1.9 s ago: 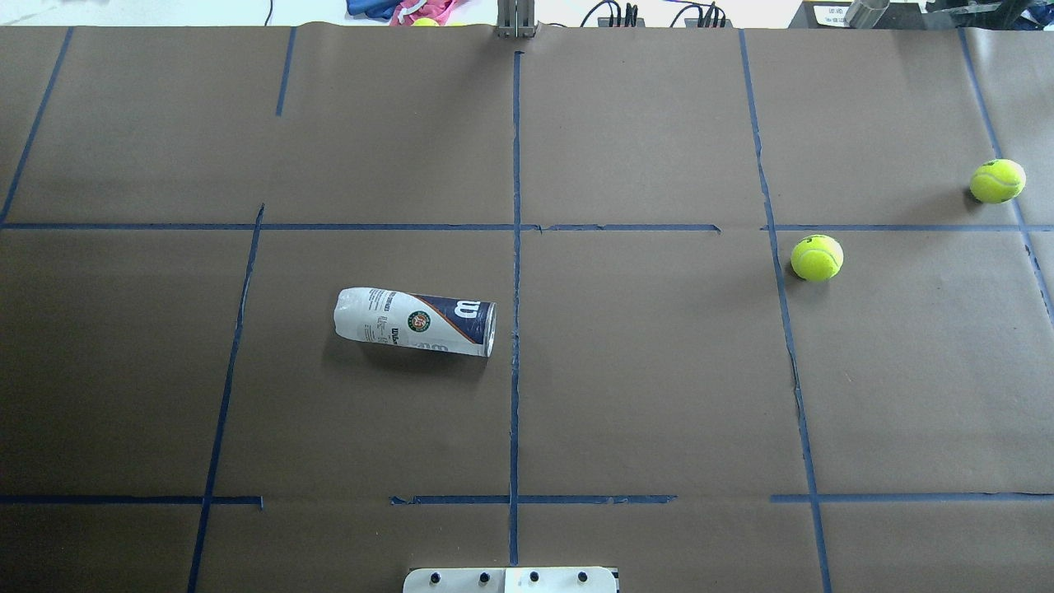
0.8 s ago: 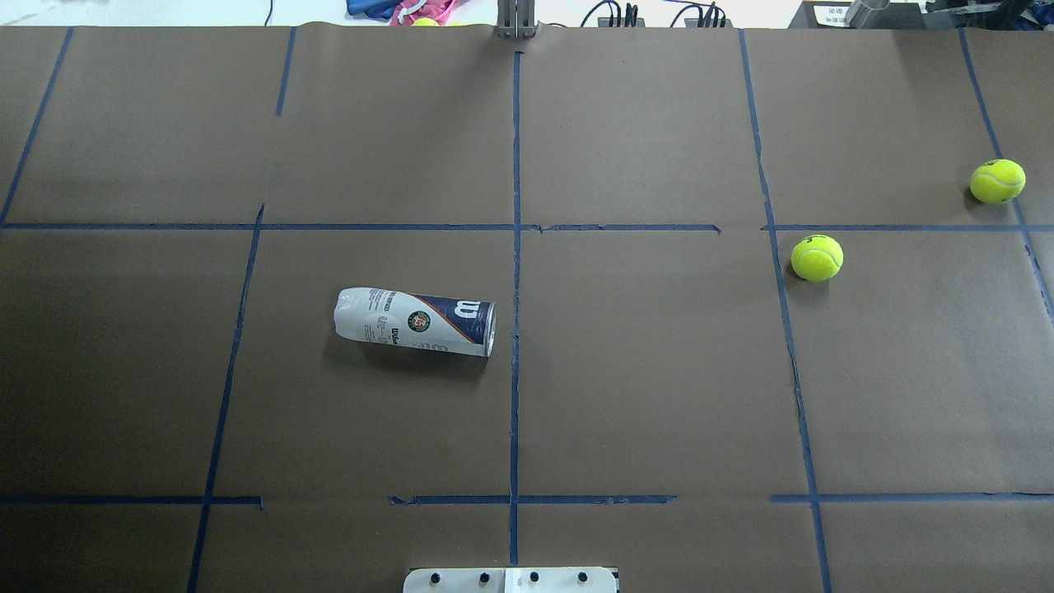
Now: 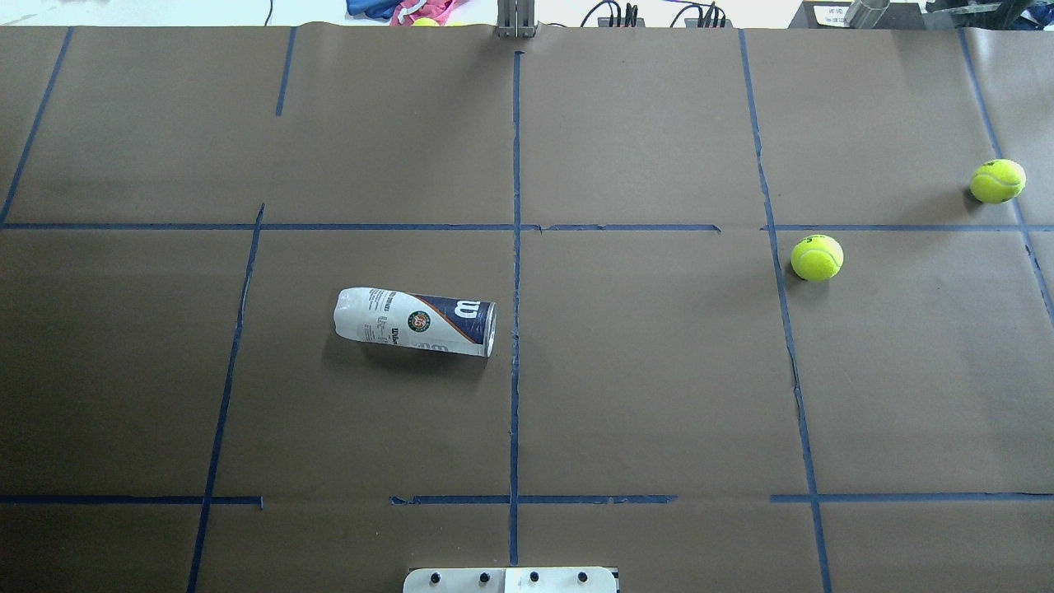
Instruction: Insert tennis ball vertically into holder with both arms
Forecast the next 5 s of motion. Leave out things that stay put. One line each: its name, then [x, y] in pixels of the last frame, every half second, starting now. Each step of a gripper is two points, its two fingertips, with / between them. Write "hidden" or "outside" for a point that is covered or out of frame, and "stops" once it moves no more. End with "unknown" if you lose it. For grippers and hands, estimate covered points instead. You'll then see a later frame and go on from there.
robot's left gripper: outside outside outside [193, 205]/[218, 259] [381, 249]/[398, 310] [440, 276]/[441, 342] [467, 304]/[460, 369] [471, 297]/[465, 360] [467, 299]/[462, 361] [466, 300]/[459, 360] [461, 299]/[454, 352]

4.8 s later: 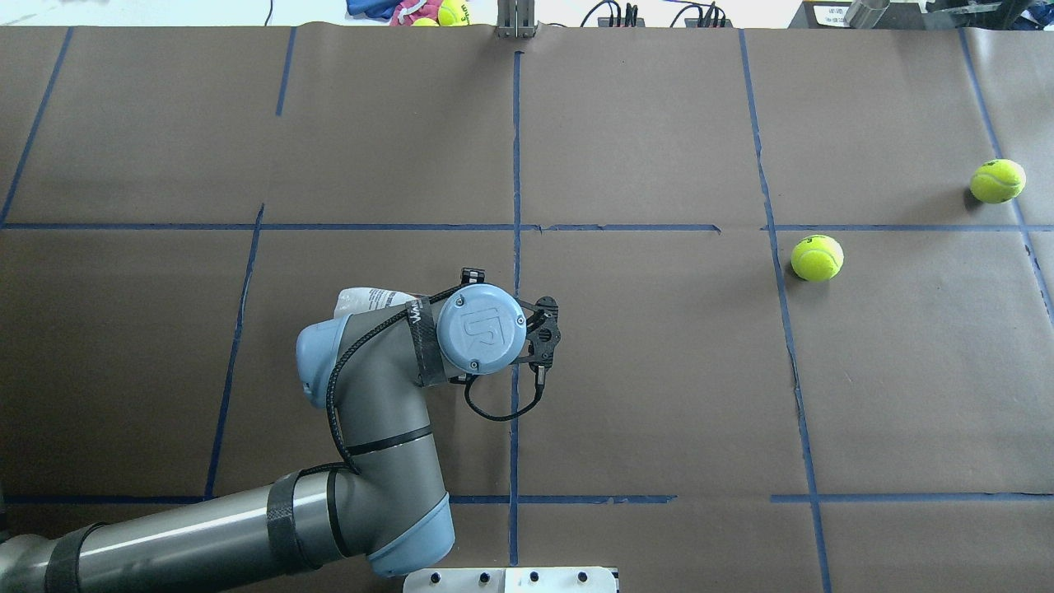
tennis ball can: [415, 321] [416, 320] hidden hidden hidden [522, 250] [518, 263] [516, 280] [517, 286] stops
robot's left gripper: [463, 299]/[456, 355] [461, 301]/[454, 349] [491, 282]/[489, 327] [548, 216]/[568, 265] [542, 179]/[579, 222] [516, 204]/[554, 243] [497, 230]/[535, 268] [499, 246]/[538, 286] [501, 251]/[540, 292] stops
robot's right gripper: outside outside outside outside [1035, 198]/outside [952, 185]/[1004, 164] [876, 192]/[929, 173] [841, 200]/[893, 180] [817, 213]/[866, 195] [800, 236]/[851, 220] [794, 261]/[845, 243]

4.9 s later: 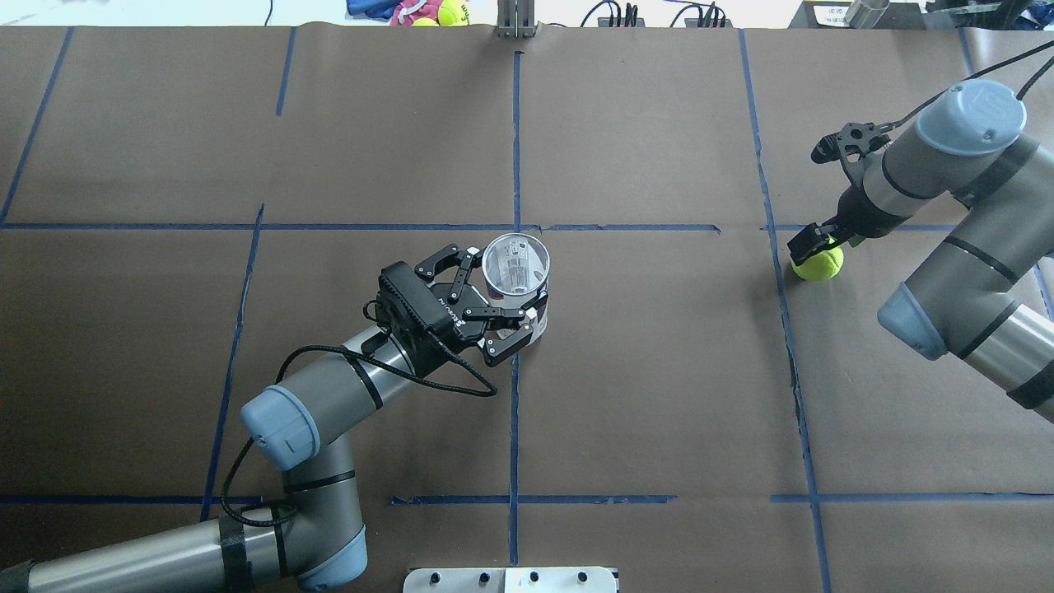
yellow tennis ball: [817, 257] [815, 257] [797, 244] [741, 202] [627, 190] [547, 228] [530, 248] [523, 286] [520, 306] stops
robot's right gripper: [795, 259]/[846, 241] [790, 269]/[838, 252] [784, 260]/[819, 247] [713, 210]/[753, 200] [597, 187]/[643, 190] [511, 223]/[560, 227] [499, 246]/[549, 249] [488, 246]/[559, 249] [498, 239]/[570, 243] [631, 185]/[696, 187] [788, 126]/[849, 115]

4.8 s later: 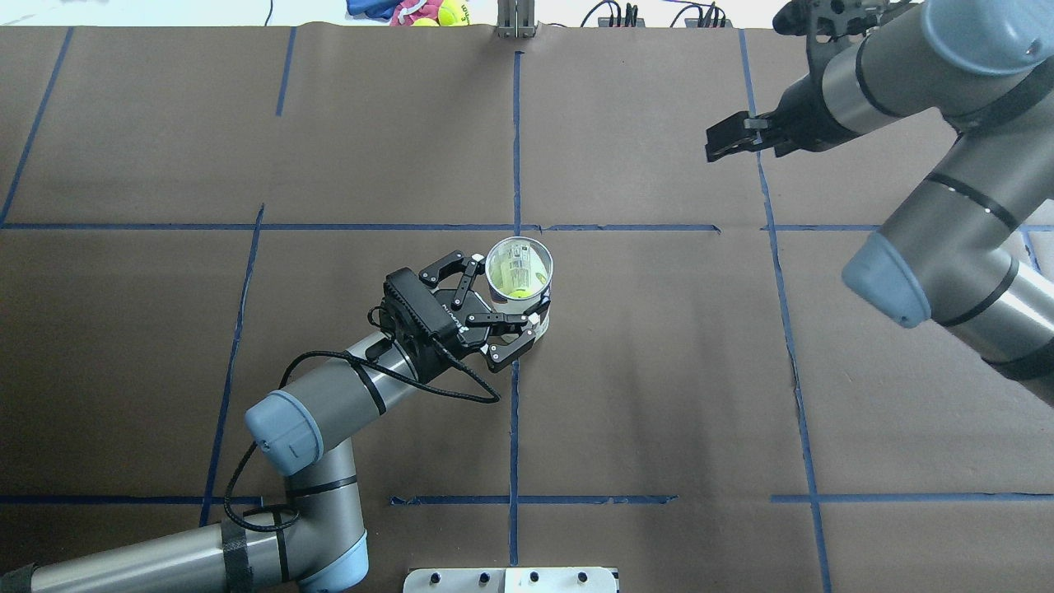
yellow tennis ball: hidden hidden [996, 181] [996, 181] [996, 181] [997, 181] [997, 181] [976, 152] [900, 111] [764, 141] [647, 187]
robot's right gripper: [711, 154]/[773, 149] [878, 105]/[939, 87] [960, 111]/[1022, 94] [975, 151]/[1036, 134] [971, 175]/[1029, 154] [974, 189]/[1029, 166] [970, 193]/[1015, 173] [956, 165]/[994, 146] [875, 118]/[913, 102] [746, 132]/[784, 130] [585, 200]/[632, 205]

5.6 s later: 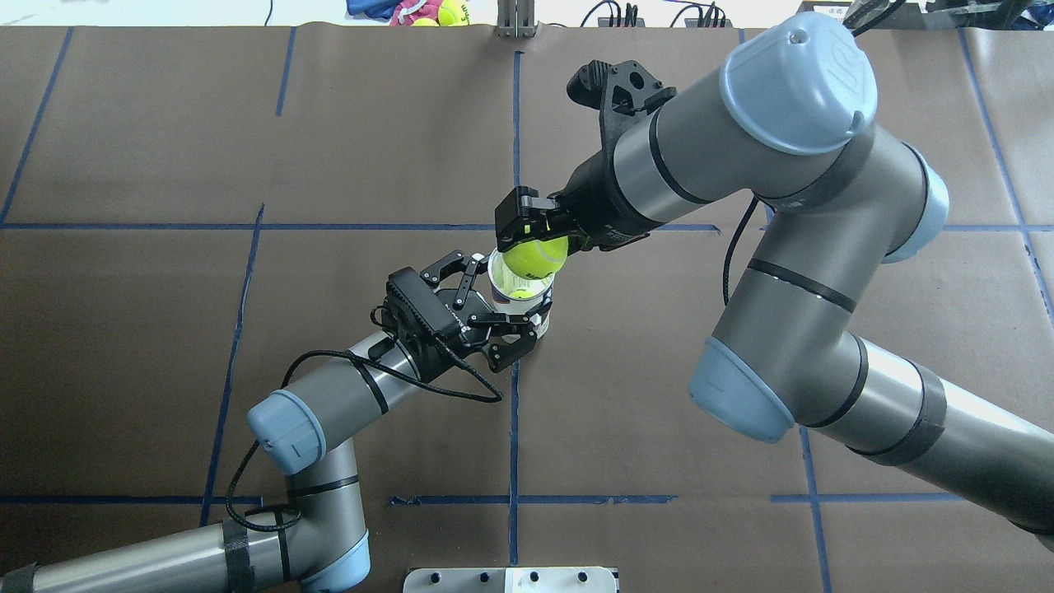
yellow tennis ball: [535, 250] [529, 255] [525, 263] [527, 291] stops
robot's left gripper: [504, 257]/[546, 301] [506, 260]/[548, 305] [506, 261]/[548, 306] [506, 261]/[548, 305] [503, 258]/[549, 306] [503, 243]/[551, 294] [493, 208]/[547, 261] [381, 157]/[436, 197] [260, 117]/[317, 146] [113, 92]/[171, 114] outside/[14, 136]
robot's right gripper: [503, 244]/[555, 249] [496, 246]/[548, 251] [494, 247]/[551, 253] [493, 242]/[565, 250] [548, 184]/[618, 199] [616, 128]/[683, 151] [680, 94]/[745, 117] [801, 86]/[864, 100] [936, 119]/[1000, 120] [1040, 172]/outside outside

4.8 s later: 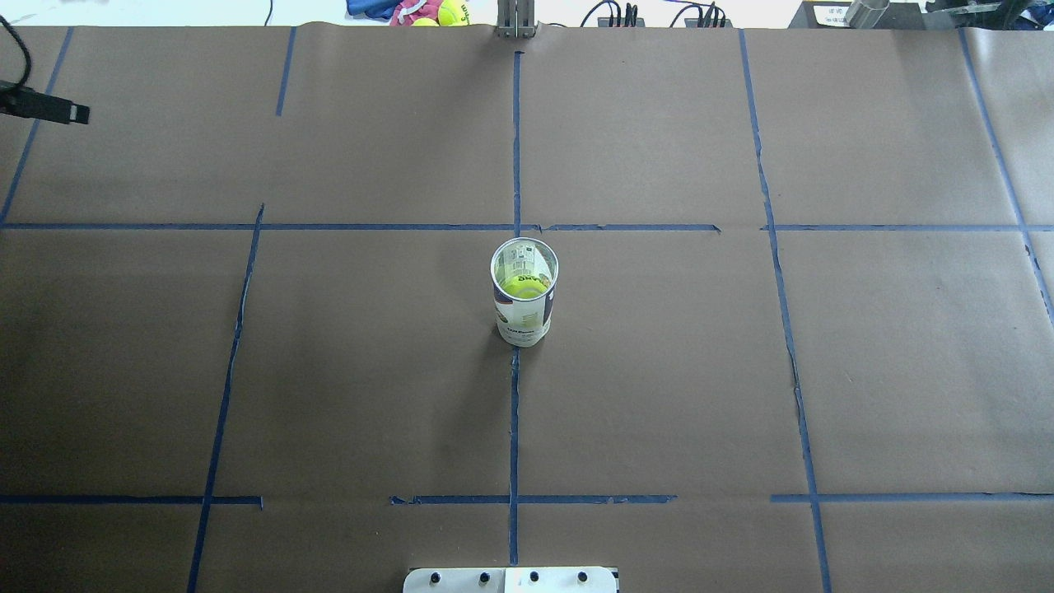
robot's left gripper: [29, 103]/[88, 119] outside outside outside outside outside outside outside outside outside outside

